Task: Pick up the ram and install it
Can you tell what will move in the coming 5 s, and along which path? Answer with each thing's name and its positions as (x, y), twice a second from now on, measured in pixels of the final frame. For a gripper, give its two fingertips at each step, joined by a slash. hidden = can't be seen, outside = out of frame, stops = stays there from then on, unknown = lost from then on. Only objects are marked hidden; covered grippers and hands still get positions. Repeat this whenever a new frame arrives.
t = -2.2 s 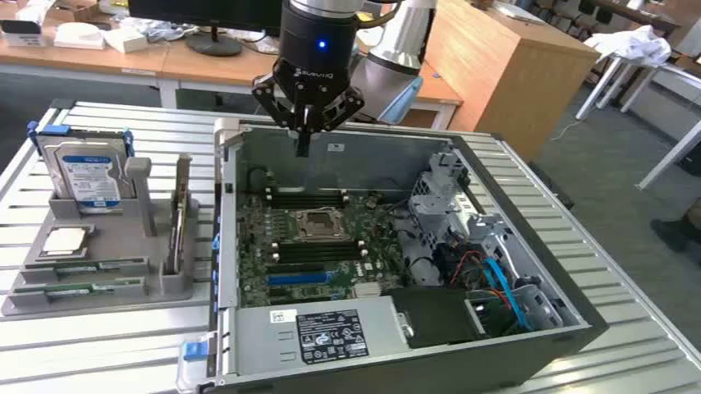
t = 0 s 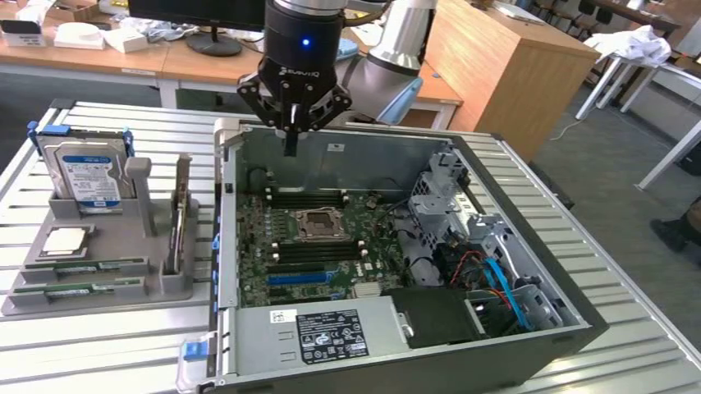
gripper: (289, 153)/(289, 153) (281, 152)/(281, 152) (274, 152)/(274, 152) (267, 152)/(267, 152) (258, 151)/(258, 151) (249, 151)/(249, 151) (240, 151)/(239, 151) (230, 151)/(229, 151) (219, 150)/(219, 150) (208, 150)/(208, 150) (197, 149)/(197, 149)

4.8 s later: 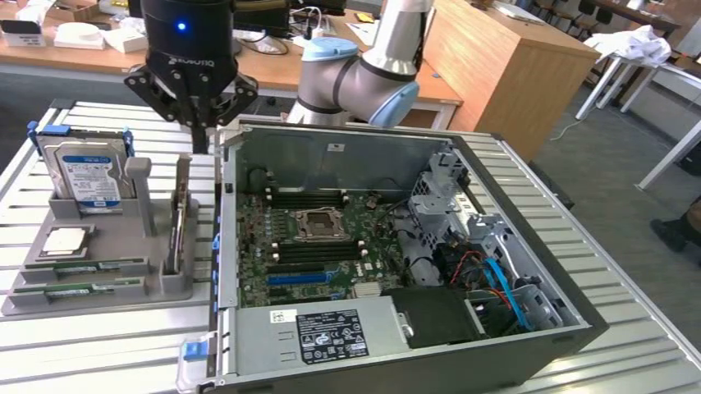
gripper: (201, 150)/(201, 150) (191, 149)/(191, 149) (180, 149)/(180, 149) (170, 149)/(170, 149) (159, 148)/(159, 148) (149, 148)/(148, 148) (138, 147)/(138, 147) (127, 147)/(127, 147) (118, 147)/(118, 147) (115, 147)/(115, 147) (112, 147)/(112, 147)

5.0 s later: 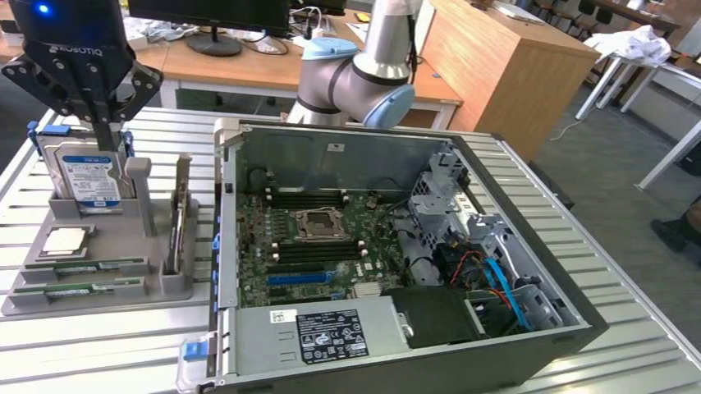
gripper: (112, 147)/(112, 147) (106, 147)/(105, 146) (99, 146)/(98, 146) (91, 146)/(90, 146) (86, 146)/(85, 146) (86, 146)/(85, 146) (85, 147)/(85, 147) stops

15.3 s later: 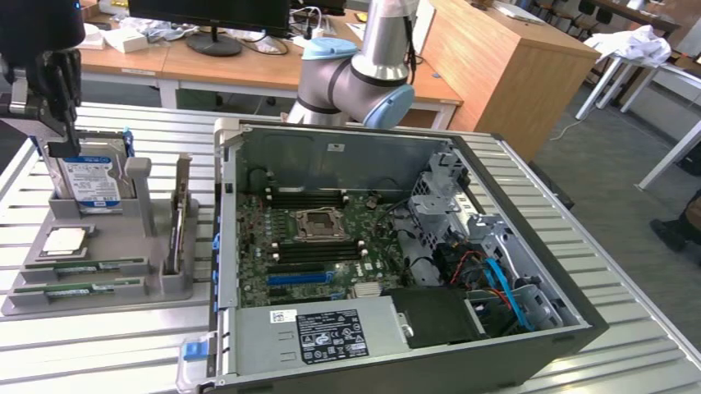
gripper: (68, 155)/(68, 155) (68, 155)/(68, 155) (68, 155)/(68, 155) (68, 155)/(68, 155) (71, 149)/(66, 161) (72, 147)/(65, 163) (73, 150)/(66, 165) (74, 155)/(68, 170) (76, 159)/(69, 174) (77, 163)/(70, 178) (78, 166)/(72, 182)

